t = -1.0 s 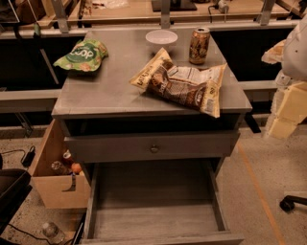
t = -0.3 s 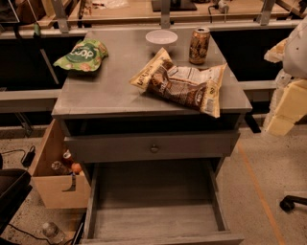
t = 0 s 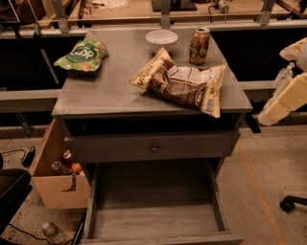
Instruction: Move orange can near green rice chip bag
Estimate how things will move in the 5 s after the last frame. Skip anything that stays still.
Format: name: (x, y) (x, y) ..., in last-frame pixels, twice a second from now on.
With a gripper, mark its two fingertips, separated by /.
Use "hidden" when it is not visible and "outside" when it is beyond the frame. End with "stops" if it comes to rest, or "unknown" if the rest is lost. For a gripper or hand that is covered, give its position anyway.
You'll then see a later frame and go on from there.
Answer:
robot gripper: (262, 120)/(282, 54) (252, 89)/(284, 33) (240, 56)/(284, 8) (241, 53)/(289, 6) (239, 56)/(286, 11) (220, 50)/(260, 18) (210, 47)/(246, 24) (202, 48)/(236, 29) (193, 52)/(227, 33) (187, 49)/(218, 33) (186, 41)/(207, 31)

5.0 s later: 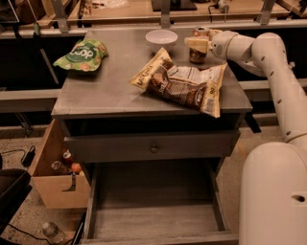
orange can: (199, 45) (198, 44) (198, 43) (196, 38) (193, 26) (183, 20) (162, 28) (141, 37) (128, 44) (125, 46) (121, 48)
robot gripper: (186, 41)/(207, 31) (187, 40)/(201, 32) (188, 39)/(199, 31) (187, 34)/(197, 26) (182, 21)/(193, 13) (172, 15)/(182, 6) (151, 24)/(161, 14) (130, 32)/(140, 22) (117, 41)/(128, 31) (114, 42)/(125, 32) (111, 43)/(122, 34)

